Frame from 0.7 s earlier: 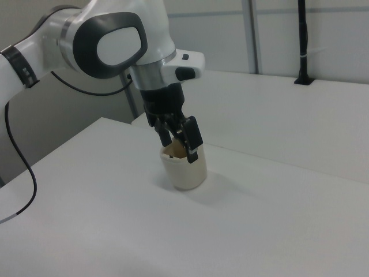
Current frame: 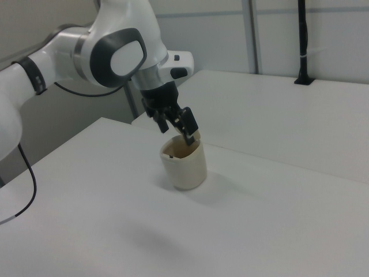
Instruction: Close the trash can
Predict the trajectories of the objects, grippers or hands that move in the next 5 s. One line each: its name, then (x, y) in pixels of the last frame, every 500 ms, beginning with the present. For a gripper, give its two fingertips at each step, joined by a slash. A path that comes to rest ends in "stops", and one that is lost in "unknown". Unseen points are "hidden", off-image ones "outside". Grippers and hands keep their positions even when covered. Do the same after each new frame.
beige trash can lid: (185, 126) (185, 126) (185, 126) (185, 126) (185, 127) (184, 128) (182, 139) (181, 144) (181, 146) stops
gripper: (191, 143)/(167, 132) (197, 127)/(178, 115) (193, 109)/(179, 100) (189, 104)/(184, 101) (184, 109)/(184, 109) (185, 119)/(184, 118) (177, 134)/(177, 134) (175, 147)/(175, 147) (175, 150)/(175, 150) (179, 131)/(179, 131) (175, 136)/(166, 132)

